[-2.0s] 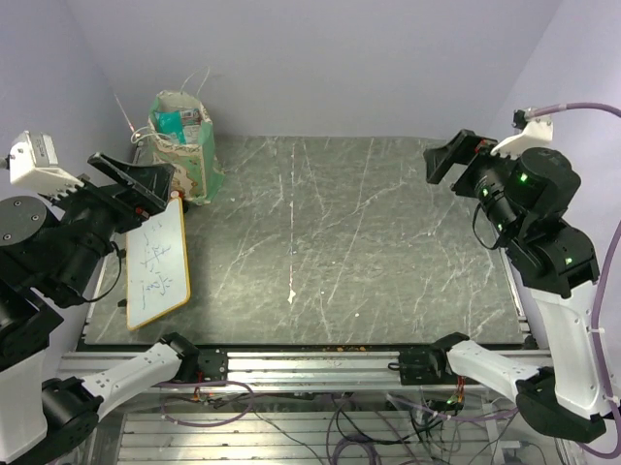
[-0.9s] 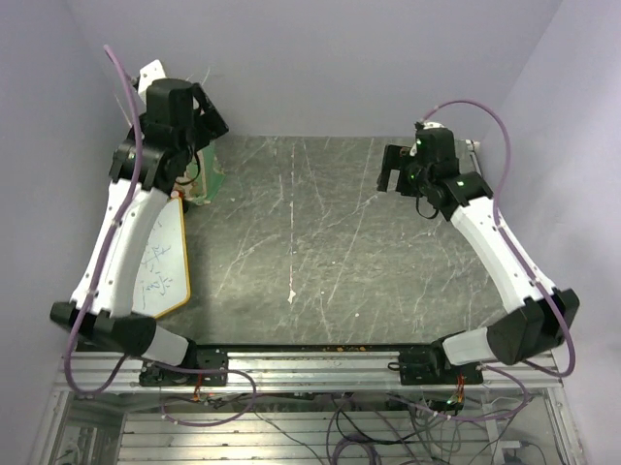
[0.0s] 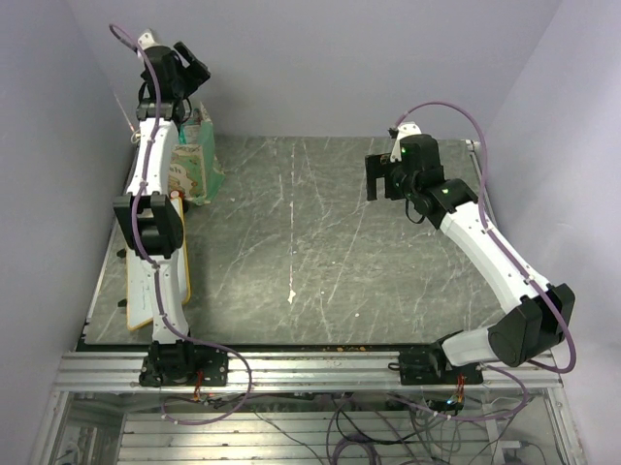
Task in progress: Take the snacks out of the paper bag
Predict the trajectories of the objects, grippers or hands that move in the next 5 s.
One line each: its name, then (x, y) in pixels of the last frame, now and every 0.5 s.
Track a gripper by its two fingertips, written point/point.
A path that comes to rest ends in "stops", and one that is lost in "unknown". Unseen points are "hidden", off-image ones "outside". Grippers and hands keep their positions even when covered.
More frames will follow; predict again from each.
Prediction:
green paper bag: (187, 150) (187, 150) (187, 150) (187, 150) (187, 150) (187, 150) (187, 150) (187, 150) (202, 156) (234, 167) (288, 214)
teal snack pouch: (175, 129) hidden (172, 128) (172, 128) hidden (172, 128) (172, 128) (169, 129) hidden (239, 148) hidden
robot's left gripper: (187, 84)/(208, 68) (193, 82)/(214, 68) (212, 87)/(231, 76) (210, 94)/(223, 88) (178, 78)/(208, 71) (184, 96)/(213, 95) (199, 86)/(199, 86) (208, 86)/(208, 86) (249, 102)/(249, 102) (274, 133)/(274, 133) (325, 190)/(325, 190)
robot's right gripper: (368, 186)/(404, 180) (370, 185)/(406, 180) (371, 185)/(407, 181) (372, 184)/(408, 180) (372, 188)/(408, 184) (374, 188)/(410, 185) (375, 187)/(412, 184) (372, 188)/(408, 185) (368, 190)/(403, 187) (360, 195)/(393, 194) (349, 195)/(380, 201)

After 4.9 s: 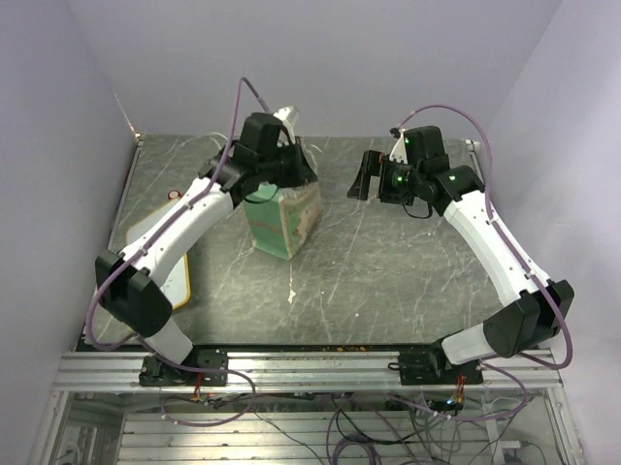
green paper bag: (282, 210) (316, 236) (314, 235) (314, 235) (314, 235) (313, 233) (306, 228) (285, 219) (282, 223) (285, 225) (286, 226)
teal snack pouch: hidden (323, 225) (323, 225) (323, 225) (323, 225) (324, 223) (319, 220) (297, 220) (294, 230) stops
purple snack pouch: hidden (346, 233) (346, 233) (346, 233) (346, 233) (345, 233) (339, 232) (316, 232) (312, 238) stops
red and blue snack packet: hidden (293, 229) (292, 228) (292, 228) (292, 228) (293, 223) (288, 215) (266, 207) (262, 211) stops
robot's left gripper: (318, 179)/(318, 179) (335, 201)/(356, 201) (250, 171)/(274, 162) (261, 190)/(278, 183) (271, 182)/(282, 178) (275, 163)/(275, 163) (261, 149)/(261, 149) (244, 142)/(244, 142) (261, 165)/(261, 165) (268, 170)/(268, 170) (265, 177)/(265, 177)
robot's right gripper: (349, 194)/(380, 199) (360, 198)/(391, 205) (368, 199)/(401, 207) (363, 201)/(395, 209) (361, 212)/(392, 218) (360, 221)/(389, 224) (340, 229)/(355, 231) (316, 254)/(318, 253) (321, 274)/(323, 273) (330, 236)/(365, 230) (304, 233)/(323, 235)

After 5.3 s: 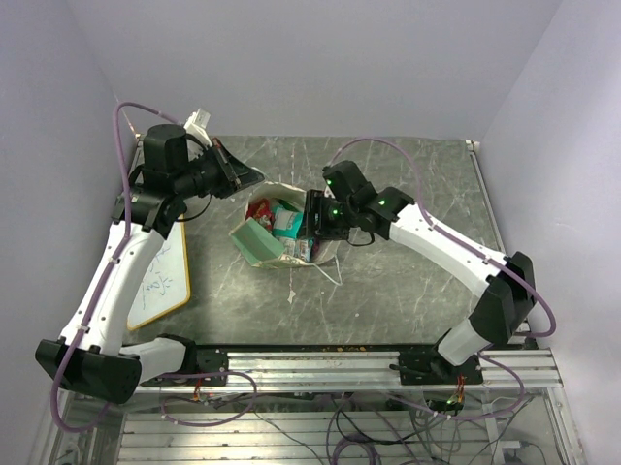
green paper bag: (285, 227) (286, 228) (286, 227) (286, 226) (285, 225) (283, 224) (279, 222) (277, 221) (281, 224) (284, 228) (277, 237)
teal snack pouch: (293, 233) (292, 233) (289, 227) (299, 202) (337, 155) (364, 145) (348, 183) (362, 210) (372, 218) stops
purple snack pouch: (310, 242) (309, 243) (307, 243) (305, 242) (303, 237) (303, 235) (302, 232) (302, 230) (302, 234) (302, 240) (295, 251)
green and yellow snack pouch: (286, 222) (286, 223) (285, 224) (285, 224) (285, 223) (284, 222) (283, 220) (282, 219) (283, 222) (283, 225) (277, 233)
red and blue snack packet: (260, 216) (260, 217) (259, 218) (257, 219) (254, 220) (252, 219) (250, 218) (249, 217) (251, 219) (252, 222) (246, 231)
robot's left gripper: (263, 177)/(263, 177) (264, 178)/(264, 178) (261, 180)/(261, 180) (258, 176)/(258, 176) (256, 173)/(256, 173) (250, 173)/(250, 173) (248, 176)/(248, 176) (249, 189)/(249, 189) (250, 180)/(250, 180) (256, 183)/(256, 183) (259, 184)/(259, 184)
robot's right gripper: (298, 236)/(318, 238) (296, 238)/(309, 239) (293, 223)/(295, 223) (307, 204)/(308, 204) (341, 158)/(343, 157) (373, 145)/(374, 145) (354, 176)/(355, 177) (385, 220)/(389, 223) (387, 204)/(406, 211) (340, 214)/(356, 215) (295, 232)/(309, 233)

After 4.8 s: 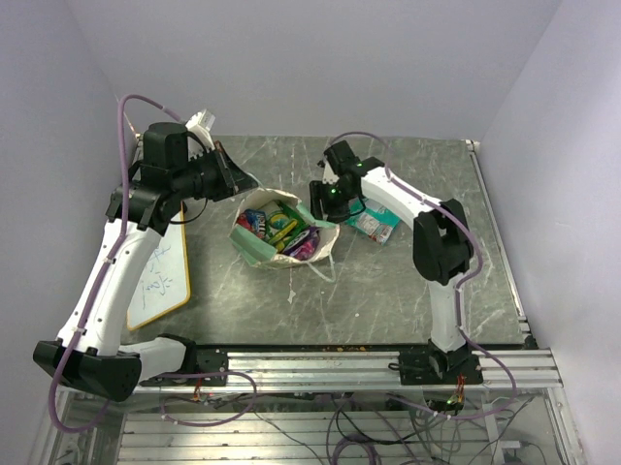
green paper bag: (283, 230) (269, 248) (273, 253) (274, 255) (273, 256) (273, 256) (274, 257) (274, 257) (278, 256) (283, 255) (283, 255)
purple snack pouch: (302, 243) (286, 263) (289, 267) (288, 268) (287, 268) (287, 268) hidden hidden (286, 262) (278, 240) (304, 216)
green and yellow snack pouch: (282, 227) (269, 243) (274, 245) (275, 246) (275, 246) (275, 246) (275, 246) (275, 246) (275, 247) (284, 252) (282, 251)
red and blue snack packet: (251, 224) (240, 241) (246, 244) (250, 246) (252, 246) (252, 246) (252, 246) (252, 246) hidden hidden hidden
robot's left gripper: (258, 184)/(258, 184) (262, 193)/(262, 193) (267, 207)/(267, 207) (270, 206)/(270, 206) (270, 204)/(270, 204) (270, 205)/(270, 205) (270, 207)/(270, 207) (270, 208)/(270, 208) (264, 198)/(264, 198) (265, 196)/(265, 196) (251, 193)/(251, 193)
robot's right gripper: (310, 226)/(325, 226) (300, 237)/(314, 239) (335, 211)/(354, 205) (301, 266)/(300, 248) (296, 277)/(290, 266) (297, 268)/(293, 262) (295, 270)/(291, 264) (289, 266)/(289, 265) (292, 257)/(291, 255) (286, 228)/(285, 227) (305, 203)/(305, 202)

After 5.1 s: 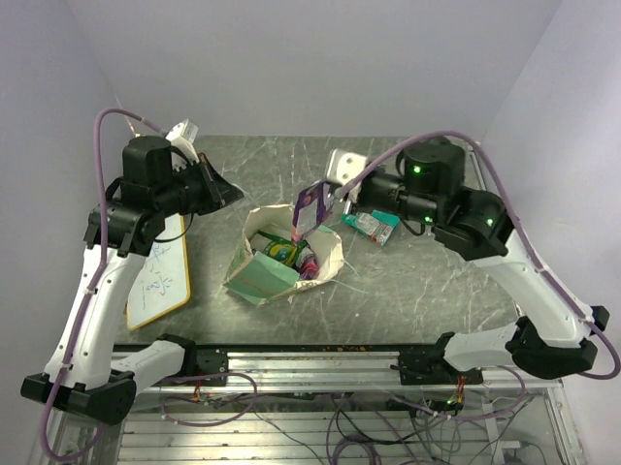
green paper bag: (282, 255) (277, 255) (275, 253) (274, 253) (275, 252) (276, 253) (277, 253) (278, 253) (278, 254) (277, 252) (268, 249)
teal snack pouch: (372, 218) (372, 218) (372, 218) (373, 219) (379, 225) (379, 223) (379, 222) hidden hidden hidden (390, 213)
purple snack pouch: (311, 210) (353, 140) (363, 174) (367, 180) (382, 214) (385, 228) (386, 233) (385, 245) (387, 243) (383, 237) (381, 236)
purple and pink snack pouch: (307, 264) (302, 260) (300, 259) (299, 259) (299, 259) (300, 259) (302, 261) (302, 261) (301, 262) (301, 262) (290, 262)
robot's left gripper: (242, 193)/(242, 193) (221, 191)/(221, 191) (222, 186)/(222, 186) (229, 186)/(229, 186) (232, 183)/(232, 183) (242, 185)/(242, 185) (252, 186)/(252, 186) (251, 191)/(251, 191) (253, 194)/(253, 194) (254, 192)/(254, 192) (255, 174)/(255, 174)
robot's right gripper: (324, 179)/(324, 177) (377, 128)/(379, 128) (377, 169)/(379, 169) (370, 188)/(371, 188) (398, 225)/(399, 225) (400, 239)/(404, 242) (404, 220)/(425, 230) (341, 253)/(363, 254) (337, 243)/(360, 246) (334, 224)/(357, 225) (300, 269)/(316, 271)

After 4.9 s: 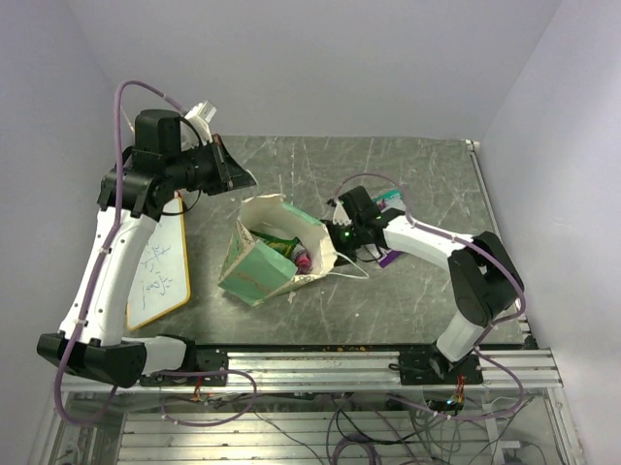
green paper bag: (275, 250) (236, 242) (252, 266) (259, 269) (257, 269) (256, 272) (256, 274) (256, 269) stops
purple and pink snack pouch: (301, 261) (234, 266) (267, 278) (273, 281) (273, 281) hidden hidden (280, 279) (302, 266) (338, 244) (364, 229)
green and yellow snack pouch: (276, 247) (247, 233) (262, 252) (265, 258) (266, 258) (264, 260) (264, 261) stops
red and blue snack packet: hidden (224, 232) hidden (248, 267) (248, 268) hidden hidden (247, 274) hidden hidden hidden
robot's left gripper: (255, 180)/(255, 180) (255, 184)/(255, 184) (278, 206)/(278, 206) (282, 214)/(282, 214) (280, 221)/(280, 221) (283, 229)/(283, 229) (286, 232)/(286, 232) (281, 229)/(281, 229) (275, 224)/(275, 224) (270, 219)/(270, 219) (268, 215)/(268, 215)
robot's right gripper: (310, 265)/(326, 266) (285, 279)/(303, 278) (312, 239)/(332, 232) (309, 302)/(306, 279) (290, 314)/(282, 299) (279, 305)/(272, 285) (275, 296)/(271, 285) (279, 280)/(279, 279) (286, 275)/(286, 273) (328, 258)/(327, 256) (377, 210)/(378, 208)

